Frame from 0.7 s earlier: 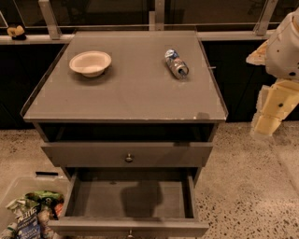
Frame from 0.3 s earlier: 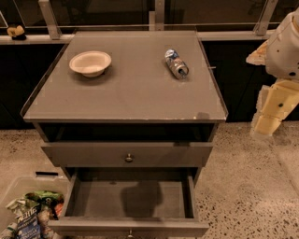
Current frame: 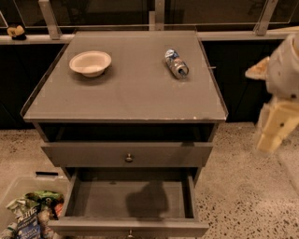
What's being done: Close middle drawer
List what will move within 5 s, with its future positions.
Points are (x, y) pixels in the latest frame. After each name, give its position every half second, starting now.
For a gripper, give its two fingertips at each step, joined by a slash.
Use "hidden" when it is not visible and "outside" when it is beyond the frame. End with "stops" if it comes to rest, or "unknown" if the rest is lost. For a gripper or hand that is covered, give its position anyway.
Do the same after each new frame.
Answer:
robot gripper with yellow fingers: (246, 75)/(263, 154) (255, 123)/(273, 208) (256, 160)/(273, 229) (252, 191)/(270, 234) (248, 222)/(266, 237) (241, 226)/(259, 237) outside outside outside outside (199, 237)/(222, 237)

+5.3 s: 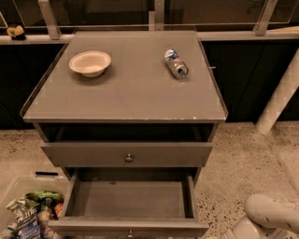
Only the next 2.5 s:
gray drawer with metal knob: (129, 203) (130, 202) (130, 198) (131, 187) (132, 180) (132, 174)
robot gripper with yellow fingers: (200, 237)/(223, 237) (197, 235)/(222, 237) (198, 227)/(224, 237) (196, 211)/(224, 237) (193, 200)/(220, 235) (189, 191)/(214, 229)

